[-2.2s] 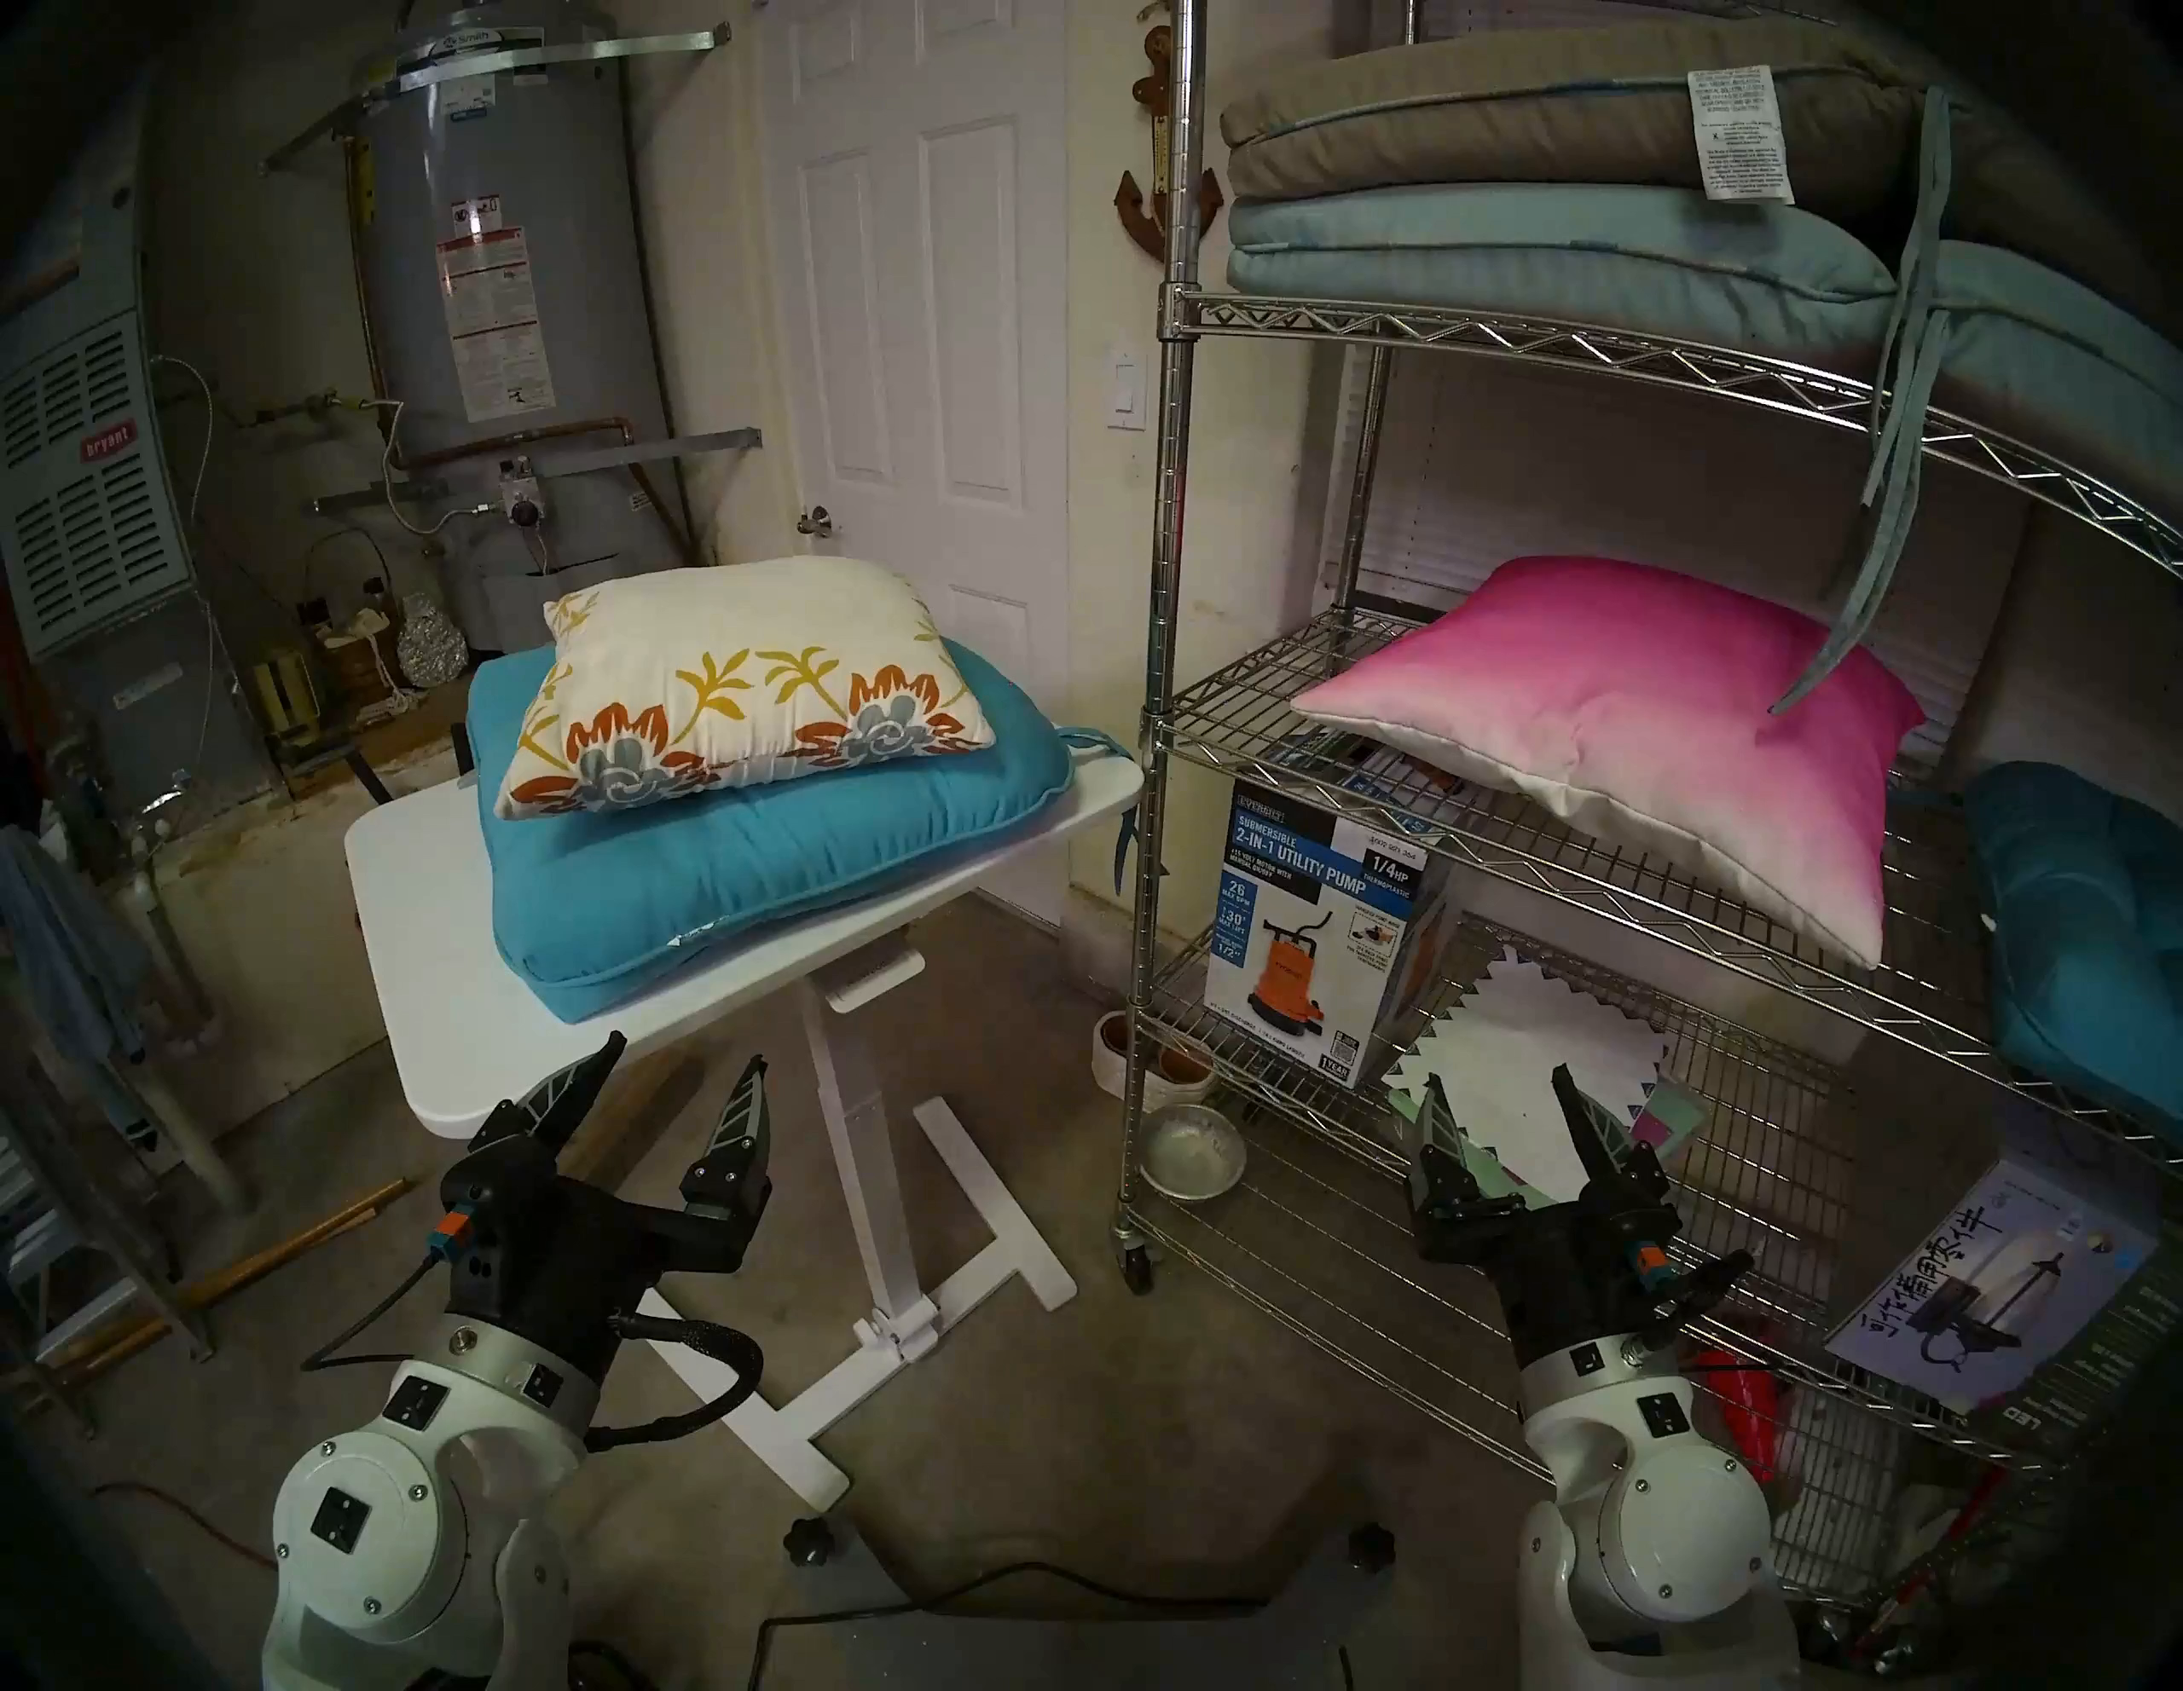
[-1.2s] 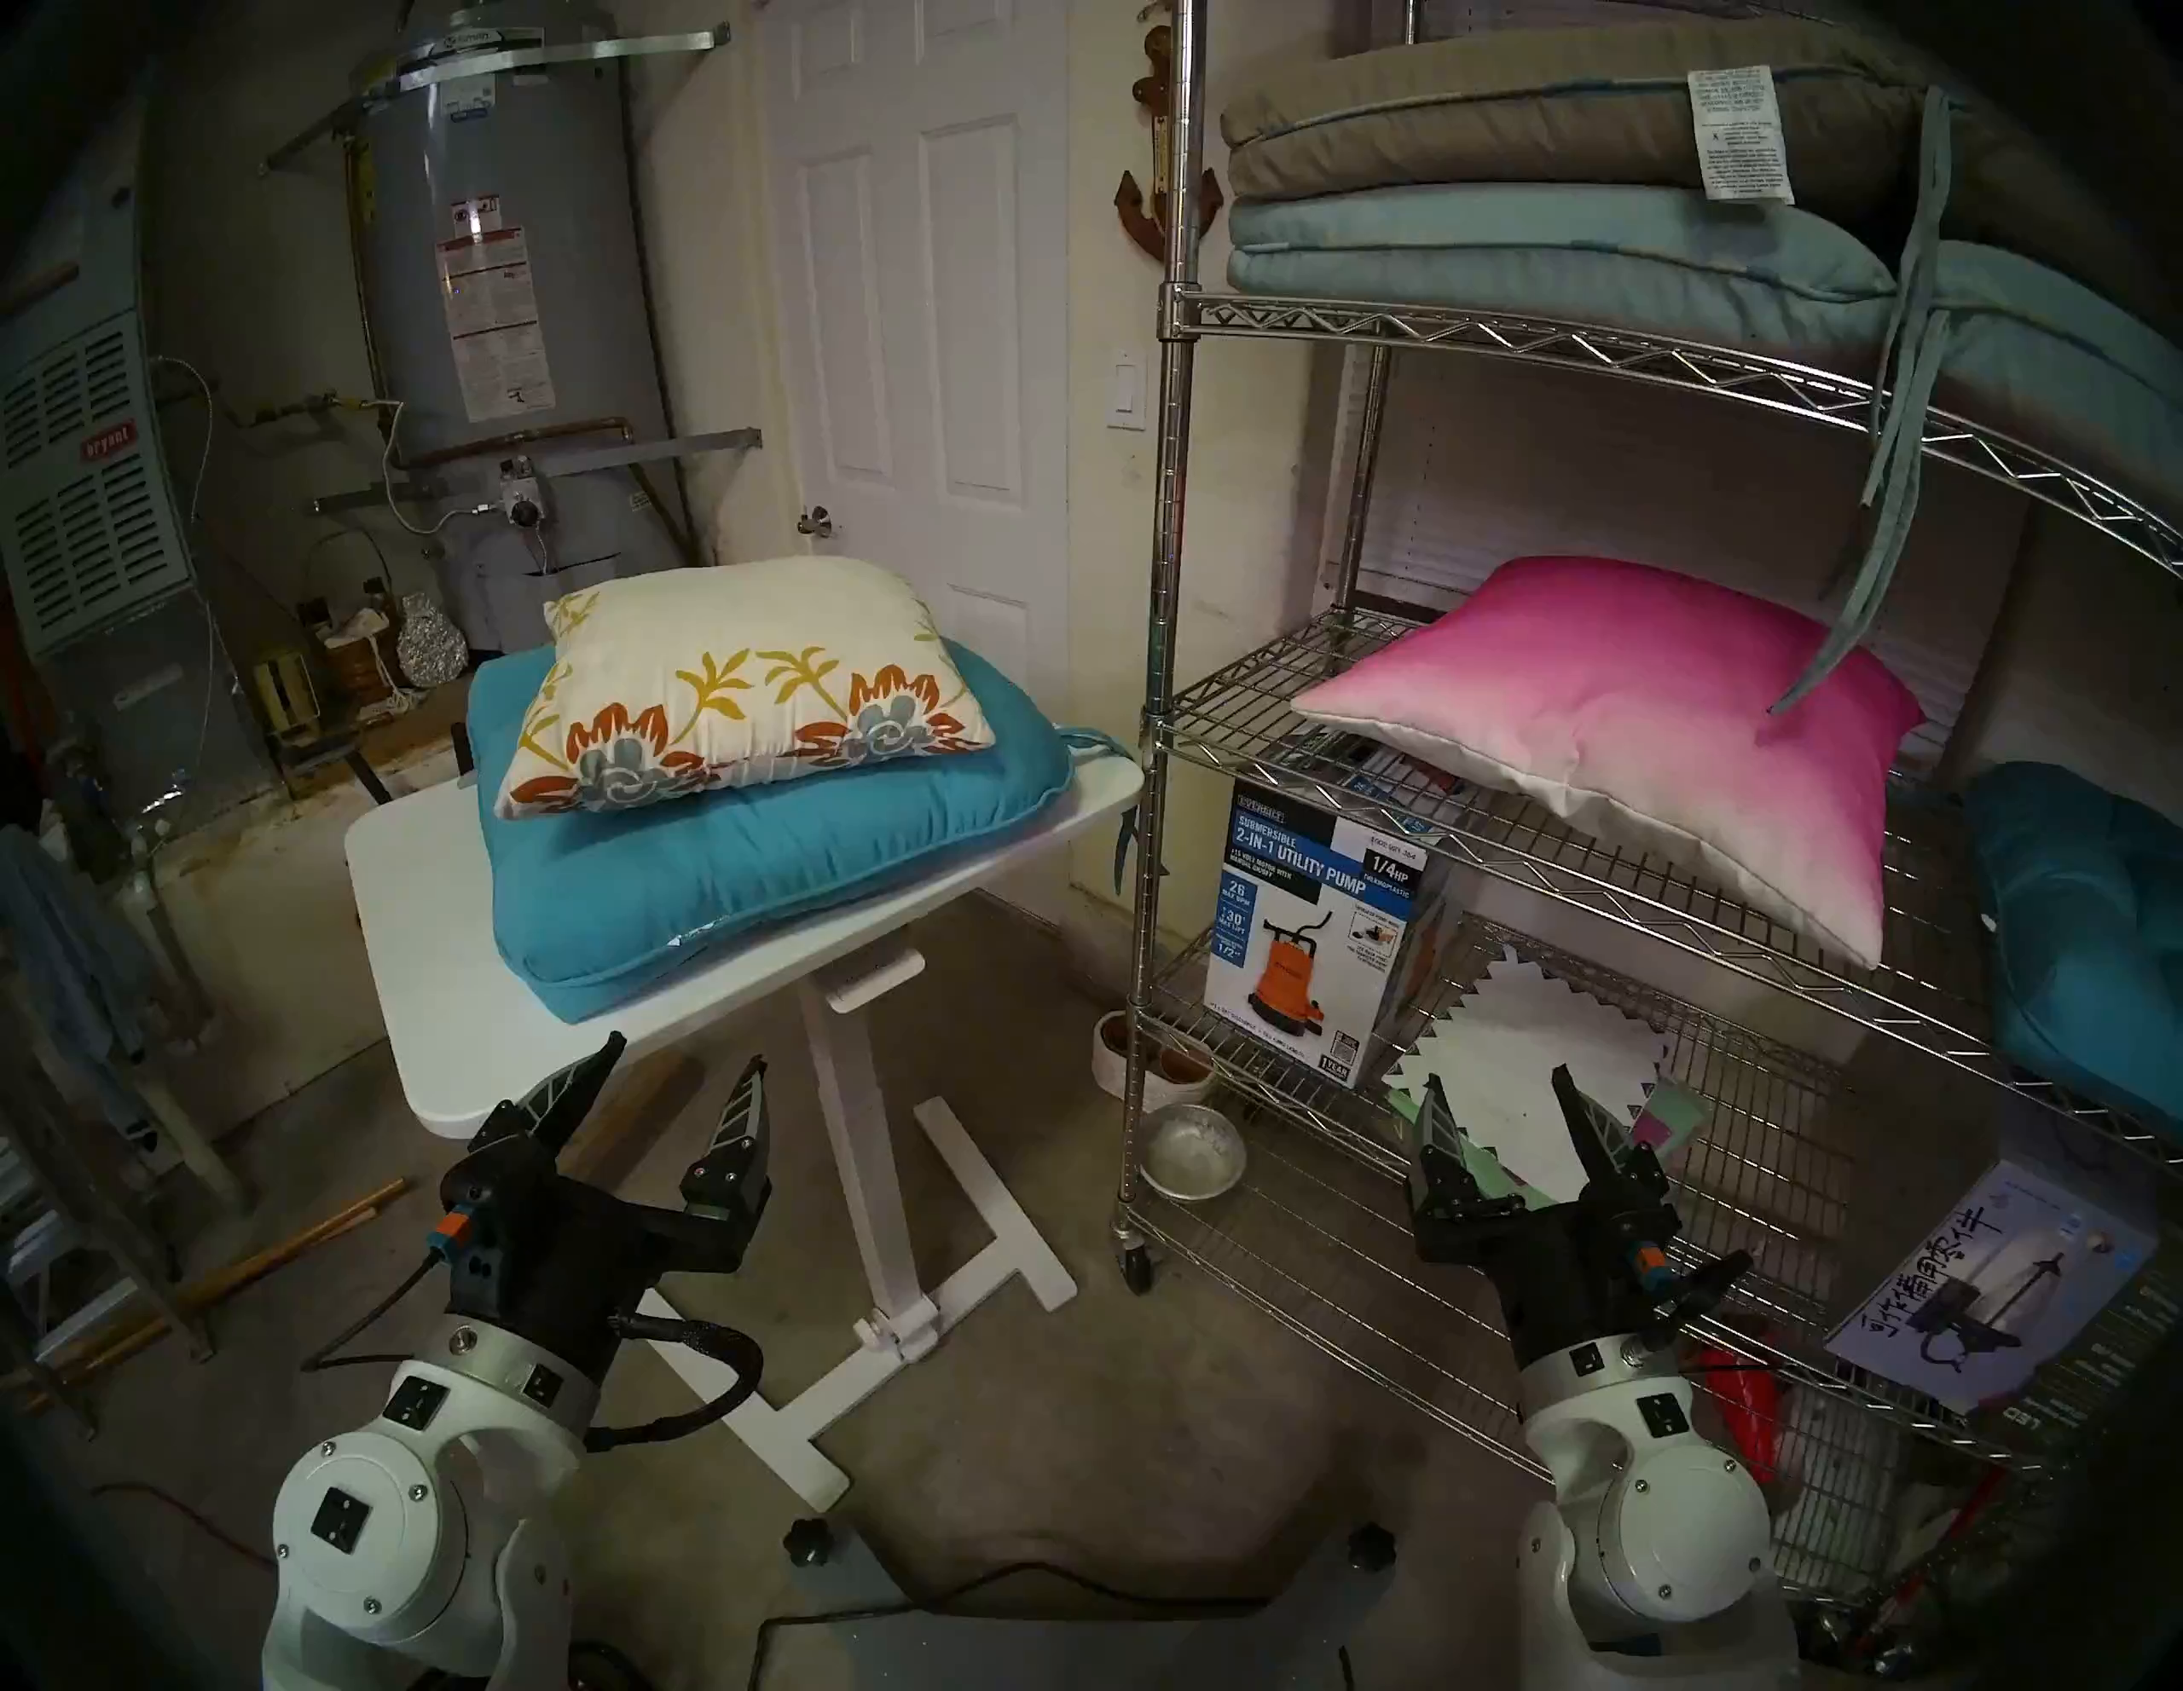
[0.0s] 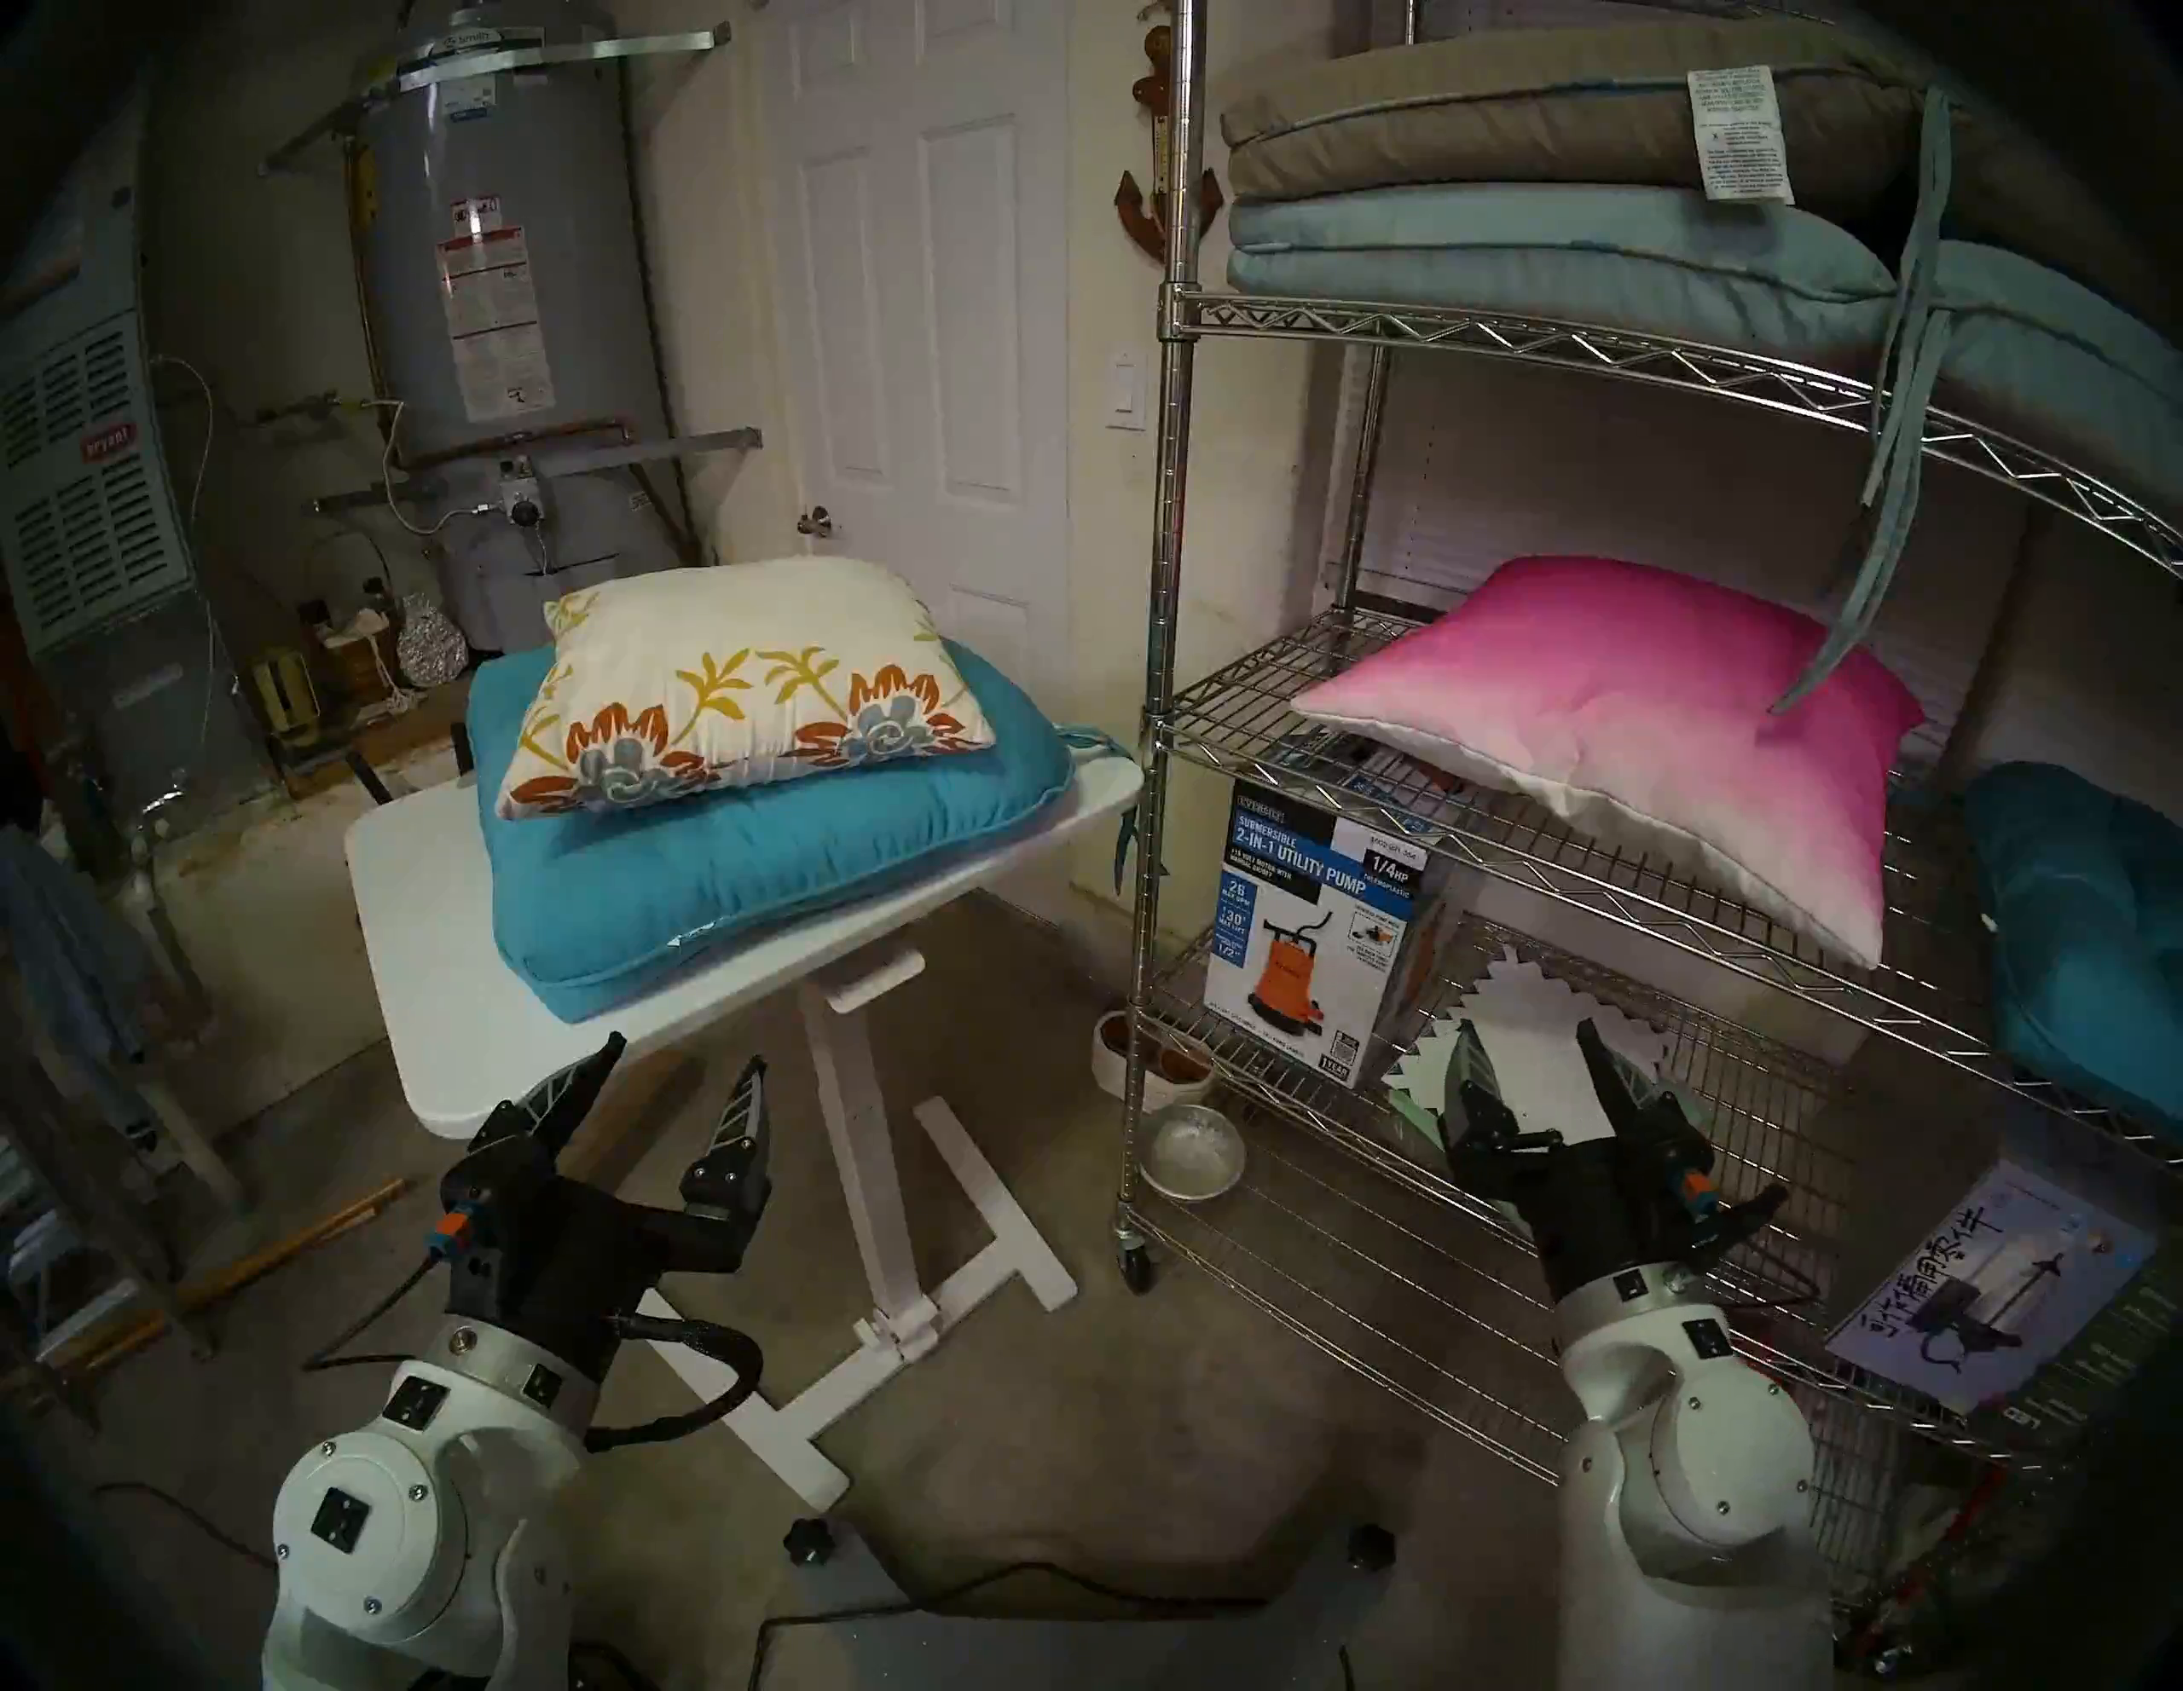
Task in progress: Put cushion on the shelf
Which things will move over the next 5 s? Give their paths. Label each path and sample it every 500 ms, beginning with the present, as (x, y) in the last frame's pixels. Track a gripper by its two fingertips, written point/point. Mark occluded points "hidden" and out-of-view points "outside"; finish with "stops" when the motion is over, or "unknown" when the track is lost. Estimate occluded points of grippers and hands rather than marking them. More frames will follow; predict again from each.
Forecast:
right gripper: (1467, 1023)/(1586, 1023) (1541, 1000)/(1619, 982) (1616, 978)/(1652, 941) (1704, 931)/(1707, 876) (1761, 903)/(1757, 843) (1762, 903)/(1761, 847) (1775, 895)/(1777, 840) (1804, 886)/(1811, 832) (1820, 886)/(1828, 834) (1836, 886)/(1845, 836) (1852, 886)/(1862, 839)

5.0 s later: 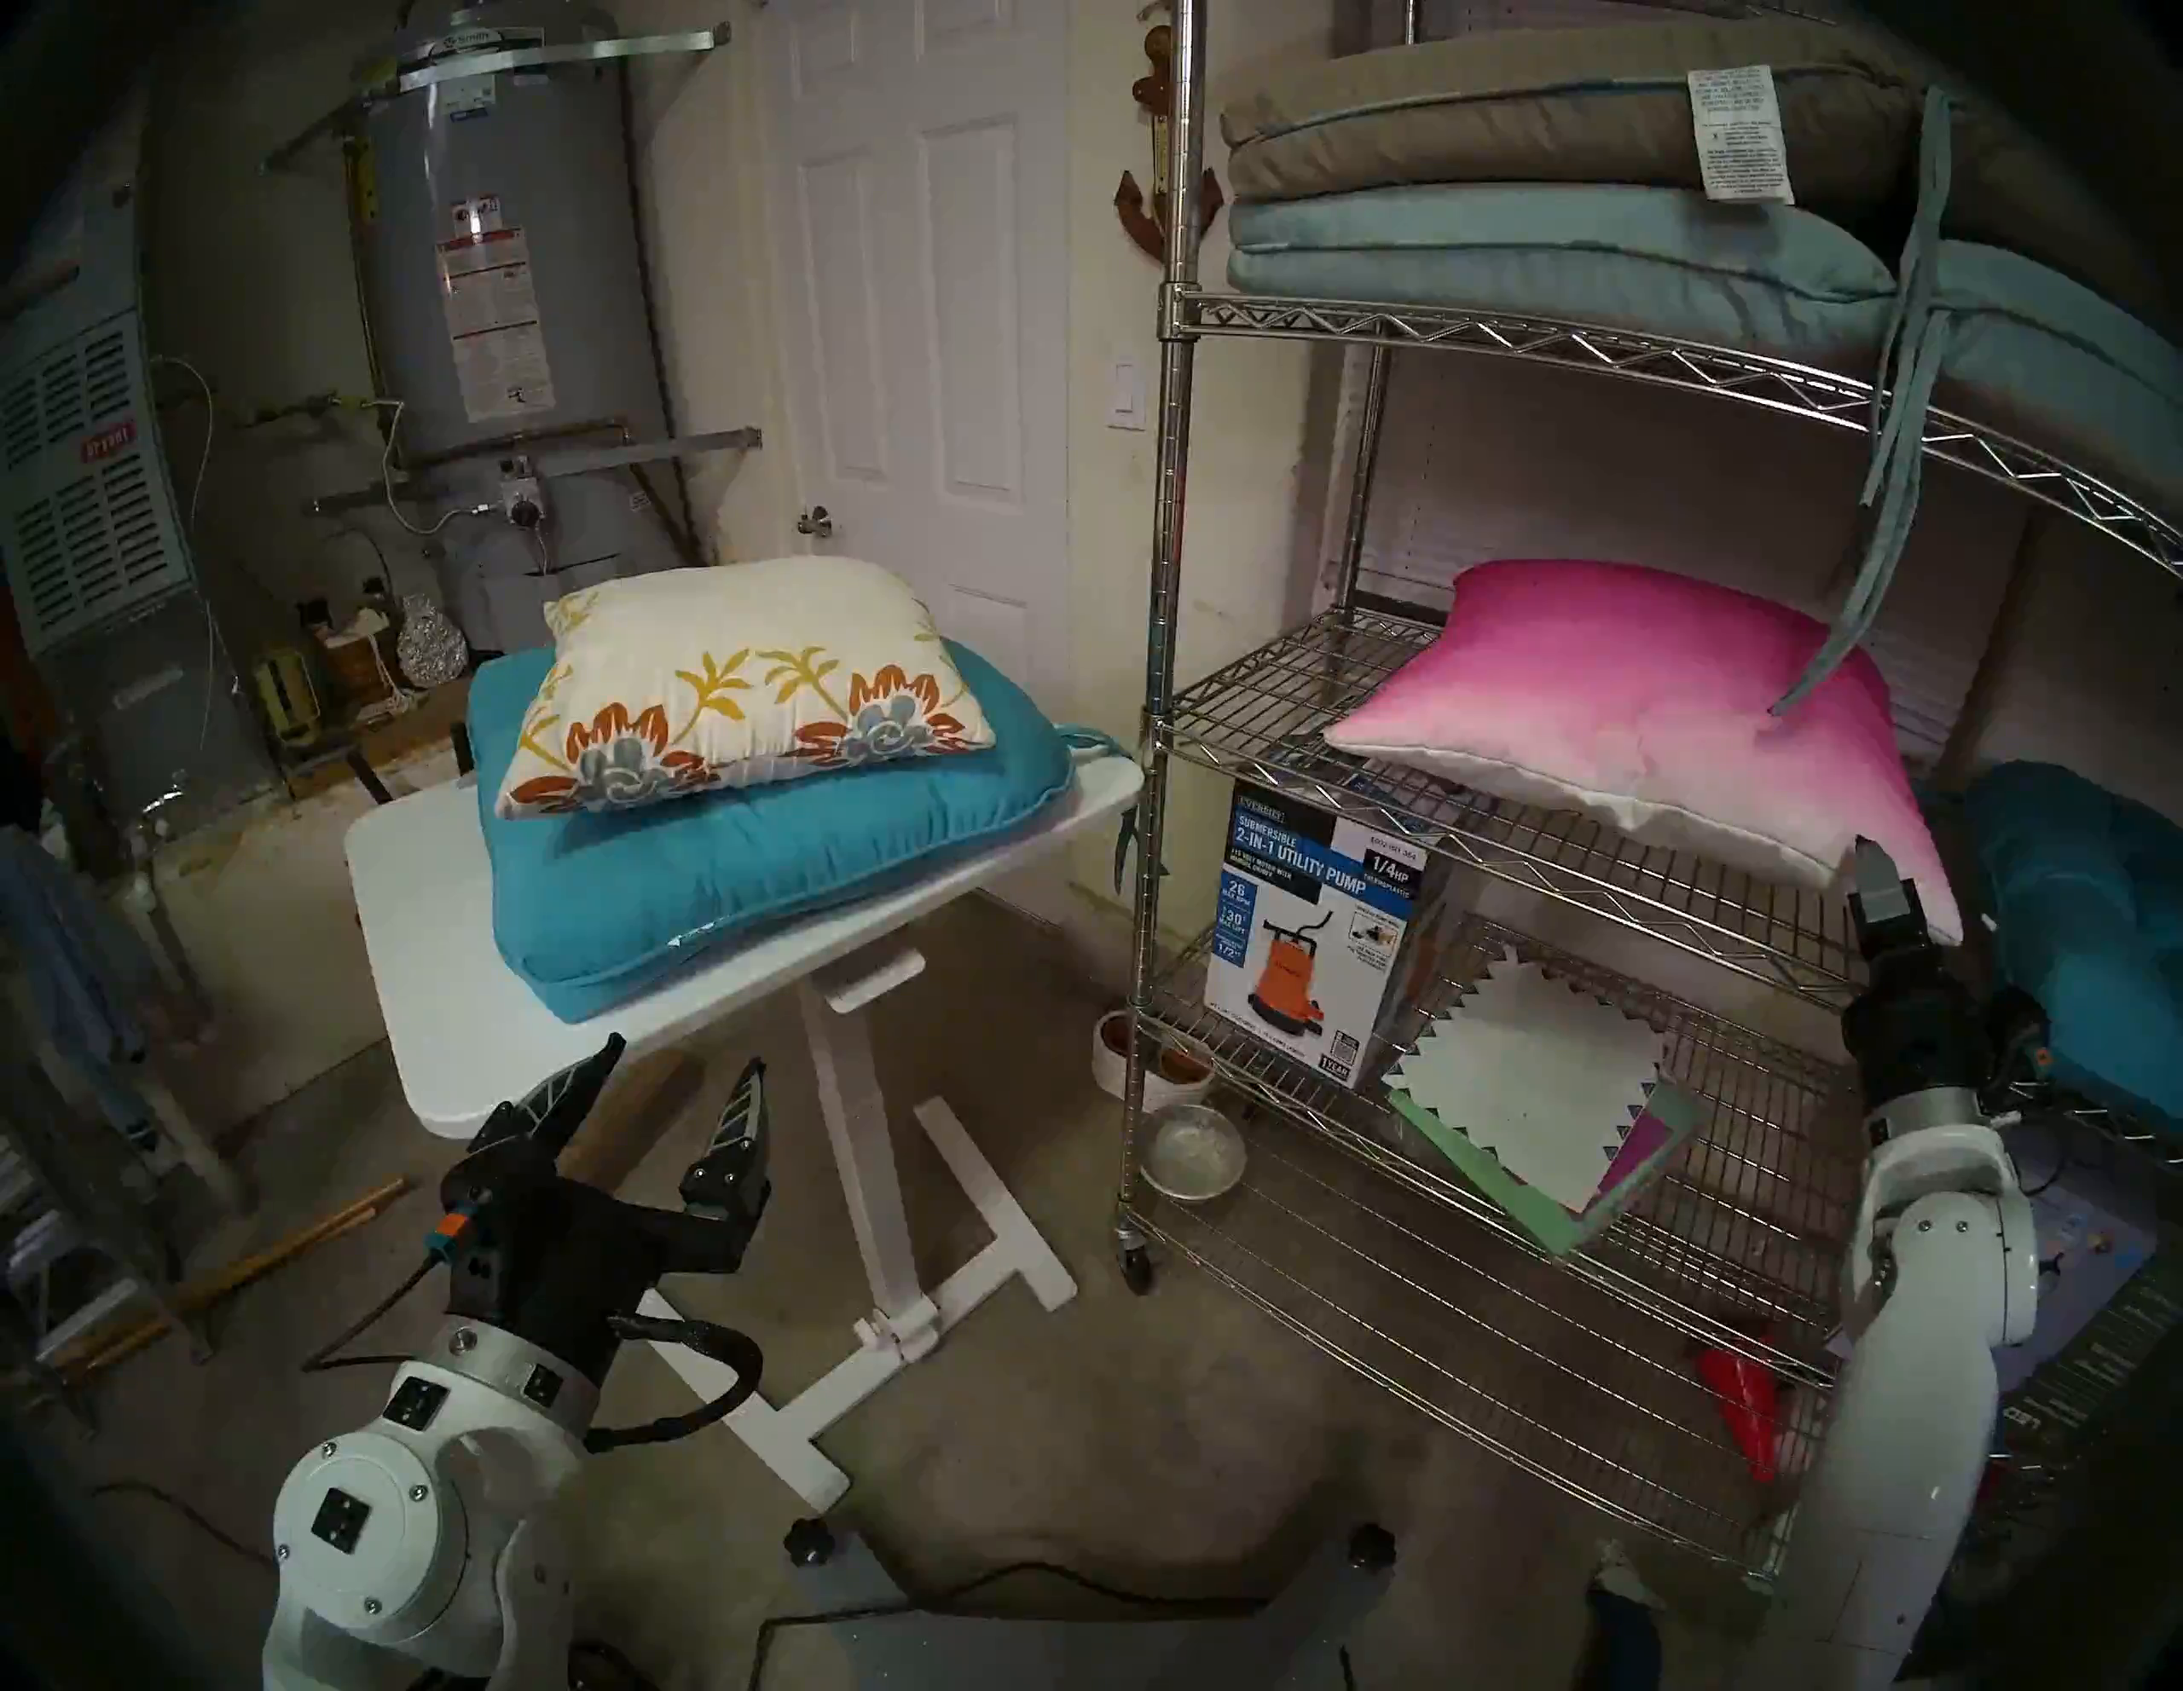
left gripper: (621, 1036)/(757, 1057) (621, 1036)/(757, 1057) (630, 989)/(768, 1032) (682, 916)/(813, 980) (773, 817)/(892, 898) (859, 770)/(963, 860) (903, 740)/(1005, 831) (972, 725)/(1064, 814) (1072, 721)/(1141, 810) (1156, 714)/(1212, 801) (1214, 701)/(1274, 784)

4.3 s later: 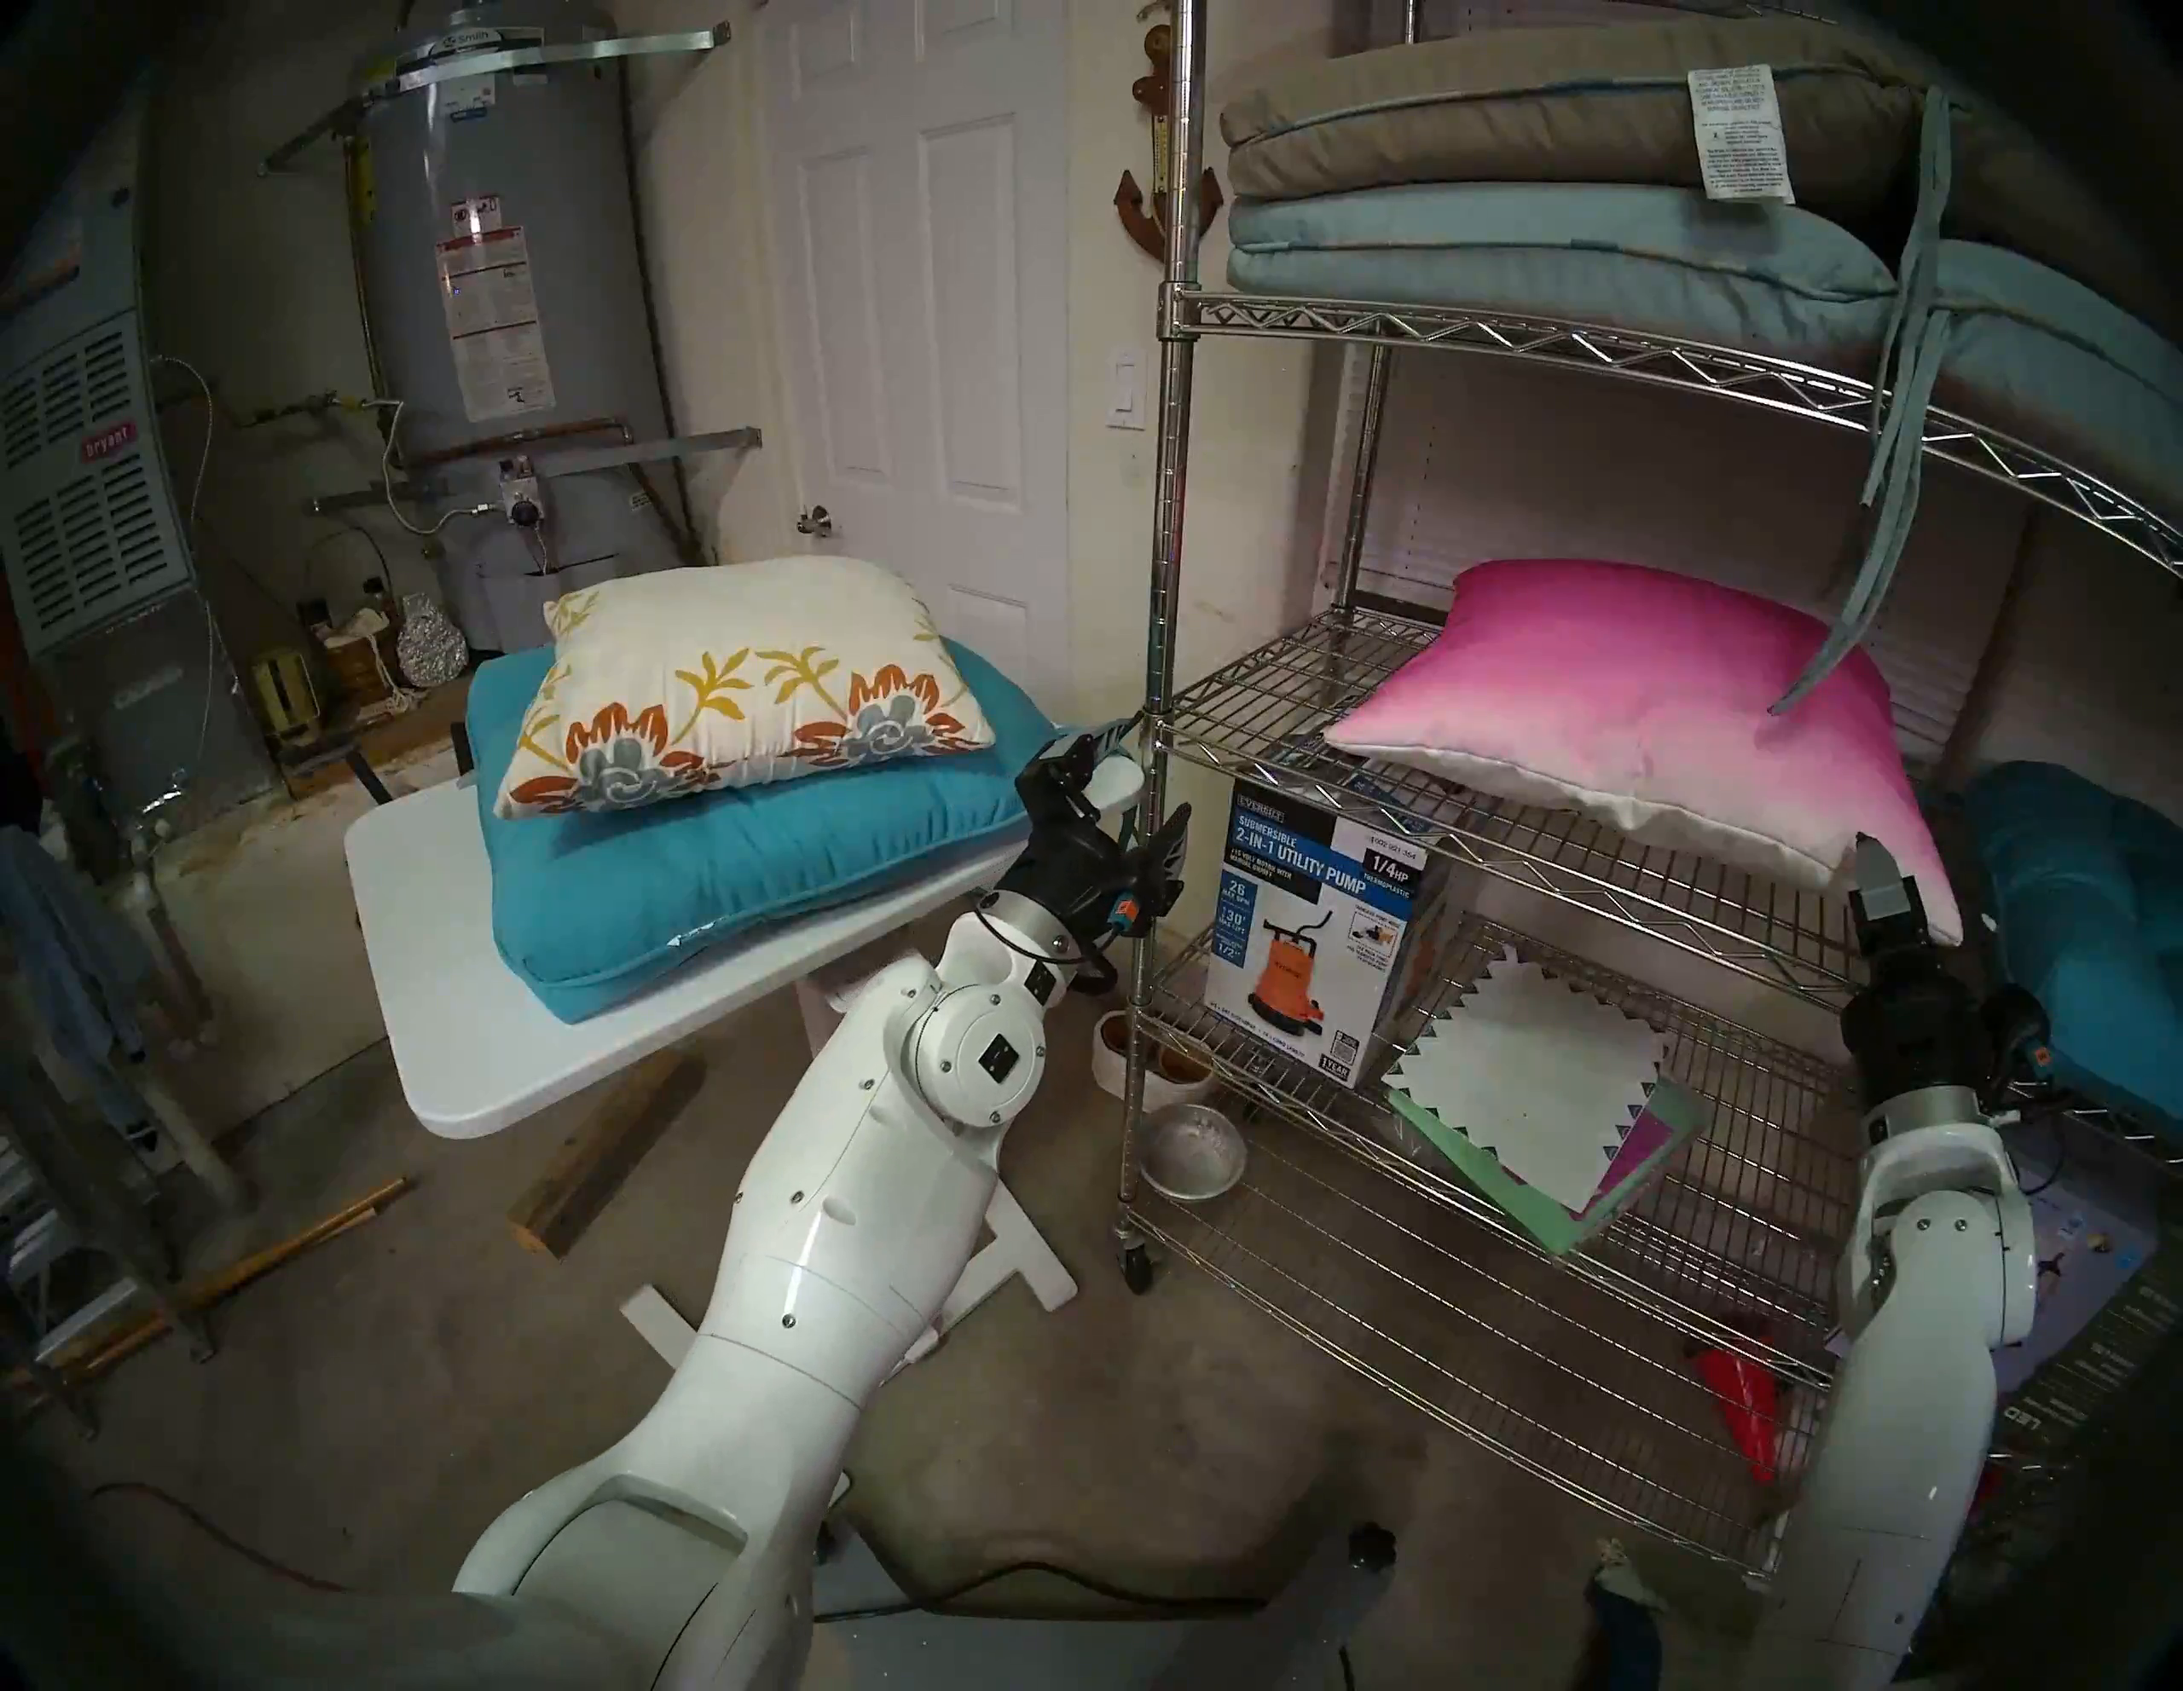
left gripper: (1133, 719)/(1187, 808) (1191, 706)/(1249, 791) (1249, 693)/(1311, 774) (1299, 679)/(1364, 758) (1310, 665)/(1378, 745) (1321, 651)/(1392, 732) (1326, 651)/(1397, 733) (1329, 655)/(1400, 737) (1341, 665)/(1409, 747) stops

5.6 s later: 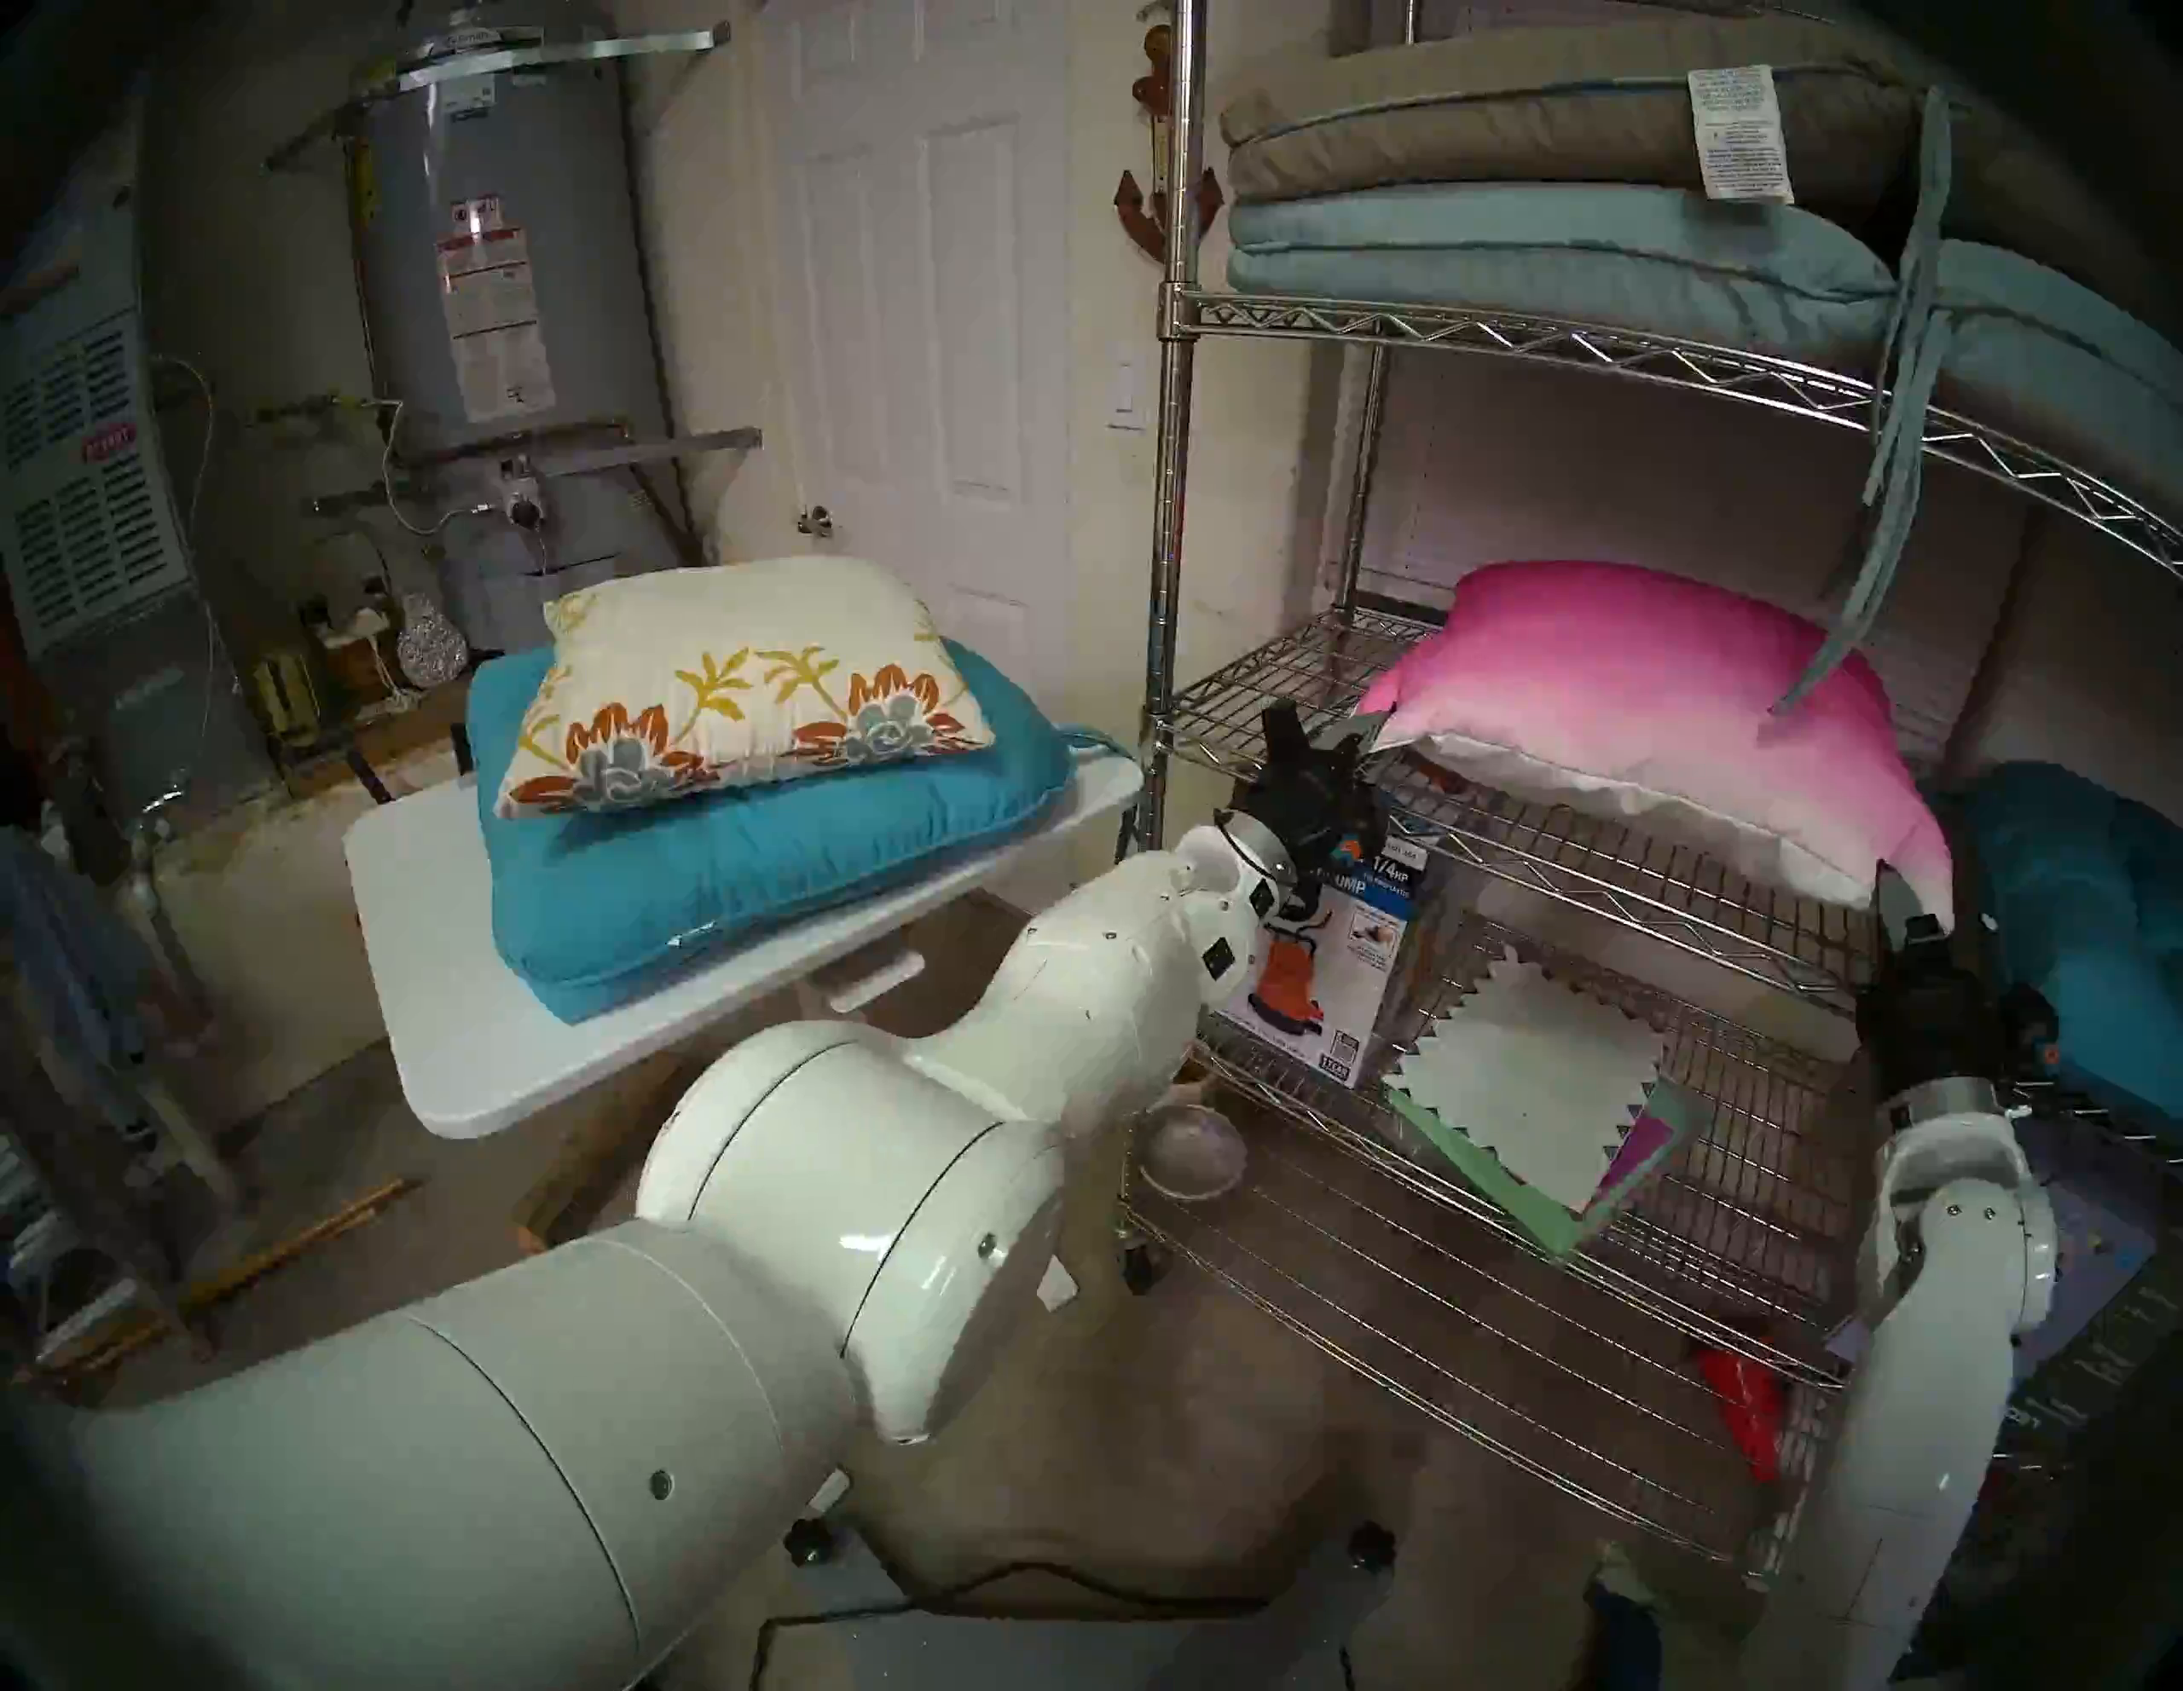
pink ombre cushion: (1661, 726) (1678, 723) (1712, 726) (1757, 737) (1798, 746) (1824, 751) (1832, 752) (1832, 750) (1828, 743) (1821, 737) (1809, 730)
left gripper: (1296, 706)/(1368, 736) (1334, 716)/(1422, 736) (1378, 709)/(1470, 733) (1446, 696)/(1538, 735) (1510, 686)/(1601, 736) (1560, 676)/(1646, 734) (1580, 662)/(1664, 723) (1572, 648)/(1661, 706) (1555, 627)/(1658, 685) (1542, 620)/(1652, 673) (1523, 607)/(1643, 652)
right gripper: (1876, 893)/(1883, 863) (1890, 900)/(1900, 873) (1931, 907)/(1941, 880) (1980, 920)/(1990, 895) (2020, 931)/(2030, 908) (2042, 939)/(2052, 915) (2051, 940)/(2061, 916) (2053, 937)/(2064, 914) (2050, 934)/(2060, 910) (2041, 933)/(2051, 907) (2028, 929)/(2036, 906)

